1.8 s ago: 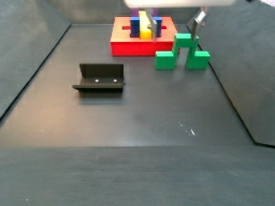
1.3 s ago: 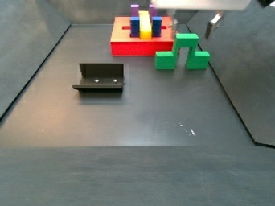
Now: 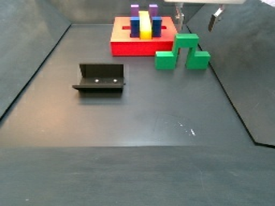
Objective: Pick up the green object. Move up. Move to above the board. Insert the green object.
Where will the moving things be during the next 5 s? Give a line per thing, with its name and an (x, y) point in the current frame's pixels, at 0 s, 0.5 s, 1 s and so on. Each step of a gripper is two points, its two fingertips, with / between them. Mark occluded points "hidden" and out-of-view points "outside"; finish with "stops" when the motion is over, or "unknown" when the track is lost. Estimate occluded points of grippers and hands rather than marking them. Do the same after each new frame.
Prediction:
green arch-shaped block: (183, 52) (183, 52) (183, 52) (184, 52) (184, 52) (185, 52) (186, 52) (186, 52) (187, 51) stops
gripper: (179, 29)/(208, 30) (177, 30)/(206, 31) (173, 28)/(202, 30) (173, 29)/(202, 31) (175, 32)/(204, 33) (175, 36)/(203, 37) (175, 40)/(203, 41) (175, 43)/(203, 43) (183, 43)/(195, 43) stops

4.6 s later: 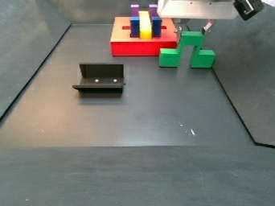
green arch-shaped block: (188, 50) (189, 51) (192, 42) (199, 14) hidden hidden hidden hidden (141, 0) (139, 0) (142, 1)
gripper: (182, 41)/(194, 41) (183, 43)/(196, 43) (183, 33)/(196, 34) outside outside outside outside outside outside outside outside

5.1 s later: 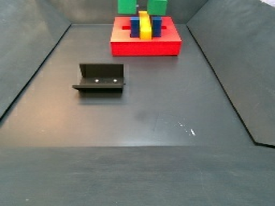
green arch-shaped block: (143, 1) (144, 3) (146, 6) (146, 7) (146, 7) (146, 9) (145, 10) (144, 12) (145, 14) (145, 17) (145, 21)
gripper: outside outside outside outside outside outside outside (138, 1)/(148, 1) (139, 4)/(149, 4) (139, 7)/(149, 7) (138, 13)/(149, 13)

